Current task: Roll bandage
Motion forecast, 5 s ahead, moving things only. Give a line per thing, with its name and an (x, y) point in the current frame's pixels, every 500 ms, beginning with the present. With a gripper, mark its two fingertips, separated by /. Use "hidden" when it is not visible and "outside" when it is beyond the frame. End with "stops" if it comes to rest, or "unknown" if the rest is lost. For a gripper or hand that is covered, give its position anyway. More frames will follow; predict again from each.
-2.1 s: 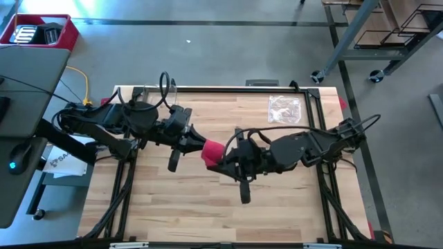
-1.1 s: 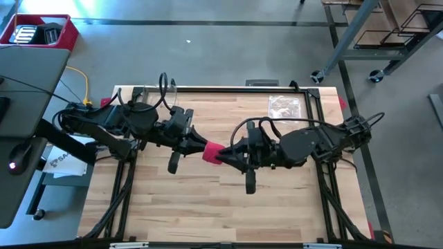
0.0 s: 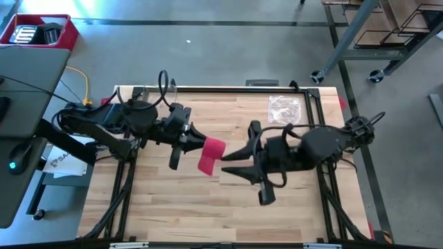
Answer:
pink bandage roll: (213, 151) (213, 148) (213, 145) (213, 142) (213, 141) (215, 139) (217, 140) (218, 143) (217, 147) (216, 152) (217, 154)
robot's left gripper: (213, 142)/(213, 143) (211, 133)/(211, 134) (209, 135)/(209, 136) (209, 135)/(209, 136) (209, 135)/(210, 135) (211, 133)/(211, 134) (215, 129)/(216, 130) (216, 133)/(216, 134) (216, 141)/(216, 141) (214, 149)/(214, 150) (215, 150)/(215, 151)
robot's right gripper: (221, 165)/(220, 157) (217, 159)/(217, 147) (221, 160)/(224, 145) (211, 167)/(214, 152) (204, 161)/(208, 150) (203, 159)/(203, 159) (209, 165)/(209, 165) (210, 163)/(210, 163) (212, 157)/(212, 157) (218, 153)/(218, 153) (221, 149)/(221, 149)

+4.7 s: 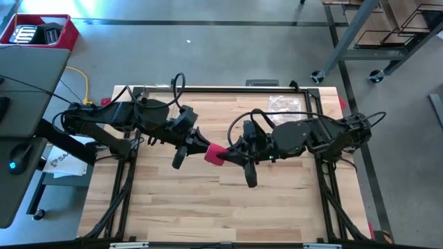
robot's right gripper: (218, 155)/(218, 155) (221, 146)/(222, 145) (223, 153)/(226, 147) (220, 150)/(222, 144) (221, 146)/(221, 137) (224, 153)/(224, 141) (226, 147)/(226, 136) (214, 153)/(216, 144) (234, 142)/(236, 132) (272, 146)/(277, 139) (280, 129)/(282, 121)

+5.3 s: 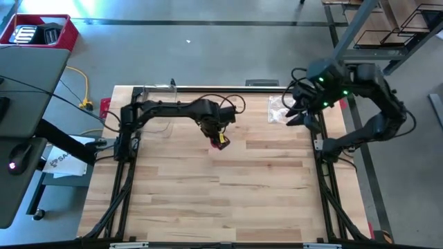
pink bandage roll: (217, 142) (218, 138) (227, 136) (235, 134) (242, 133) (240, 131) (239, 136) (241, 150) (242, 155) (242, 157) (242, 159)
robot's left gripper: (211, 136)/(216, 142) (212, 133)/(219, 139) (217, 134)/(223, 140) (233, 130)/(236, 134) (238, 130)/(241, 135) (236, 133)/(240, 138) (235, 131)/(239, 135) (242, 140)/(244, 144) (231, 136)/(234, 140) (225, 137)/(228, 141) (217, 141)/(220, 145)
robot's right gripper: (287, 125)/(286, 118) (285, 132)/(287, 127) (265, 130)/(266, 125) (247, 131)/(247, 131) (241, 138)/(241, 138) (242, 137)/(242, 137) (239, 135)/(239, 135) (241, 134)/(241, 134) (250, 131)/(250, 131) (271, 108)/(272, 107) (272, 123)/(276, 121)

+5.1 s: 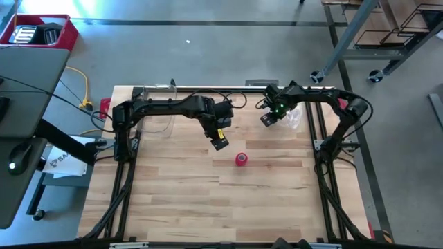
clear plastic bag: (287, 113) (277, 124) (267, 118) (265, 114) (263, 114) (261, 114) (261, 115) (261, 116) (262, 117) (262, 119) (251, 115)
robot's left gripper: (217, 141)/(220, 145) (219, 115)/(221, 120) (229, 75)/(231, 80) (248, 86)/(249, 94) (247, 88)/(249, 95) (251, 85)/(250, 95) (244, 91)/(242, 99) (243, 91)/(237, 97) (247, 95)/(243, 104) (247, 103)/(246, 105) (239, 99)/(239, 99)
robot's right gripper: (272, 124)/(275, 122) (267, 125)/(267, 125) (281, 114)/(281, 114) (279, 112)/(279, 112) (277, 112)/(277, 112) (277, 112)/(277, 112) (277, 113)/(277, 113) (278, 113)/(278, 113) (278, 113)/(278, 113) (278, 112)/(278, 112) (277, 100)/(277, 100)

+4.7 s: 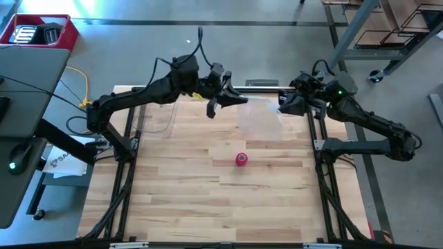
clear plastic bag: (261, 118) (245, 113) (249, 117) (248, 118) (251, 114) stops
robot's left gripper: (247, 101)/(247, 101) (232, 102)/(232, 102) (237, 107)/(237, 107) (238, 108)/(239, 109) (240, 106)/(240, 107) (239, 90)/(240, 95) (244, 89)/(245, 94) (245, 89)/(246, 94) (247, 93)/(248, 96) stops
robot's right gripper: (277, 111)/(277, 111) (285, 88)/(285, 88) (261, 93)/(259, 88) (242, 108)/(241, 104) (244, 110)/(244, 110) (256, 102)/(256, 102) (256, 102)/(256, 102) (256, 102)/(256, 102) (256, 102)/(256, 102) (256, 102)/(256, 102) (255, 98)/(255, 98)

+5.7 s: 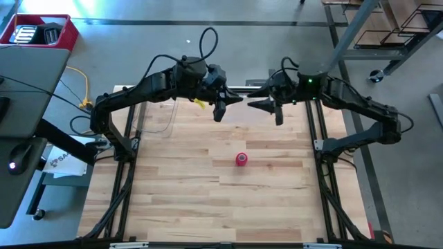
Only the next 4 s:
clear plastic bag: (249, 111) (248, 112) (246, 113) (250, 115) (250, 114) (249, 115) (248, 118) stops
robot's right gripper: (247, 104)/(247, 97) (243, 103)/(242, 99) (249, 102)/(249, 101) (266, 105)/(266, 104) (274, 109)/(274, 108) (270, 109)/(269, 104) (254, 112)/(255, 107) (259, 110)/(258, 104) (259, 111)/(259, 105)

